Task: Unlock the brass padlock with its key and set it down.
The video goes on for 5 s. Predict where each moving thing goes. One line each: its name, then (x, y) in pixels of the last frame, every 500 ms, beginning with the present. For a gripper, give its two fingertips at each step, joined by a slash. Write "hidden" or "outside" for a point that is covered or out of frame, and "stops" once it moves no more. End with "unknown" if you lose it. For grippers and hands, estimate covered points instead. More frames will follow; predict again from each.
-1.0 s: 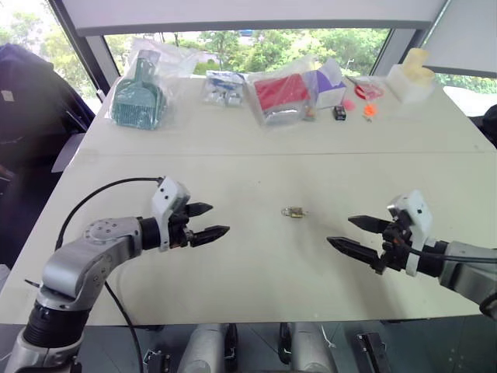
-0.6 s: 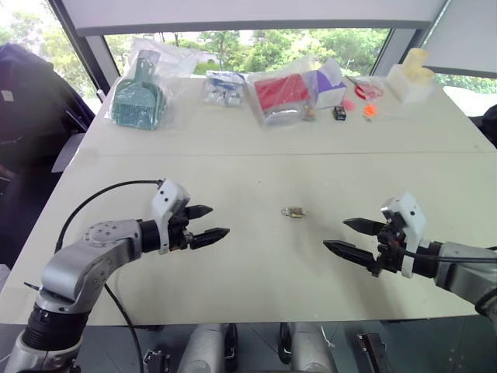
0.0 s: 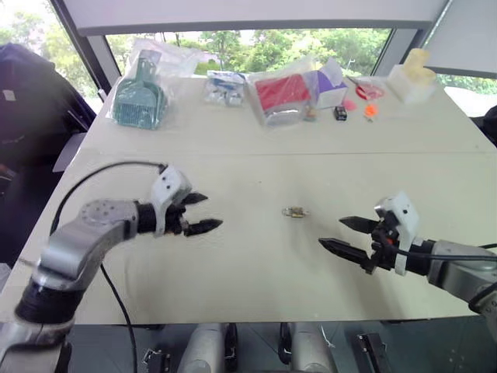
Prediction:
brass padlock: (293, 212) (297, 213) (299, 213) (296, 203) (290, 160) (301, 154) (302, 145) (304, 136) (308, 137) (312, 146) (319, 150)
small silver key: (305, 213) (309, 214) (311, 214) (309, 205) (305, 160) (315, 151) (317, 142) (318, 133) (326, 133) (331, 143) (339, 147)
left gripper: (208, 197)/(223, 221) (285, 183)/(287, 210) (303, 200)/(304, 227) (305, 198)/(307, 211) (301, 154)/(303, 169) (312, 145)/(314, 161) (314, 135)/(315, 151) (315, 126)/(316, 142) (321, 126)/(322, 143) (326, 136)/(325, 154) (333, 137)/(330, 162)
right gripper: (339, 220)/(318, 239) (355, 212)/(330, 227) (355, 216)/(328, 228) (348, 204)/(322, 214) (325, 163)/(307, 162) (316, 146)/(314, 143) (317, 138)/(315, 135) (319, 129)/(316, 126) (336, 129)/(331, 127) (334, 147)/(324, 147) (324, 152)/(320, 150)

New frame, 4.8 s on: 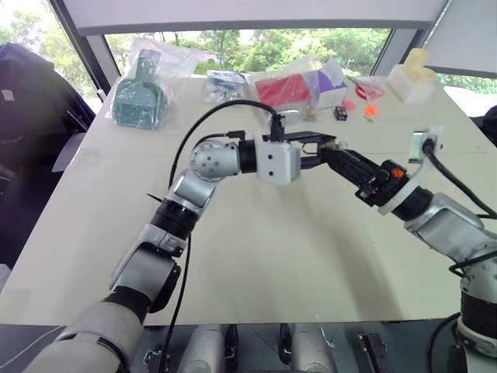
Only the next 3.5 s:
brass padlock: (320, 148) (317, 153) (314, 157) (313, 157) (308, 158) (307, 167) (299, 189) (295, 201)
small silver key: (341, 145) (336, 151) (332, 155) (330, 155) (325, 160) (324, 170) (313, 191) (307, 203)
left gripper: (336, 138)/(333, 157) (328, 135)/(326, 169) (312, 129)/(313, 172) (293, 123)/(301, 162) (296, 117)/(306, 156) (278, 130)/(288, 164) (255, 173)/(265, 203) (248, 192)/(259, 221)
right gripper: (325, 151)/(321, 148) (322, 155)/(319, 152) (320, 158)/(317, 156) (319, 158)/(315, 156) (313, 161)/(310, 159) (312, 171)/(309, 169) (306, 190)/(303, 188) (298, 202)/(296, 200)

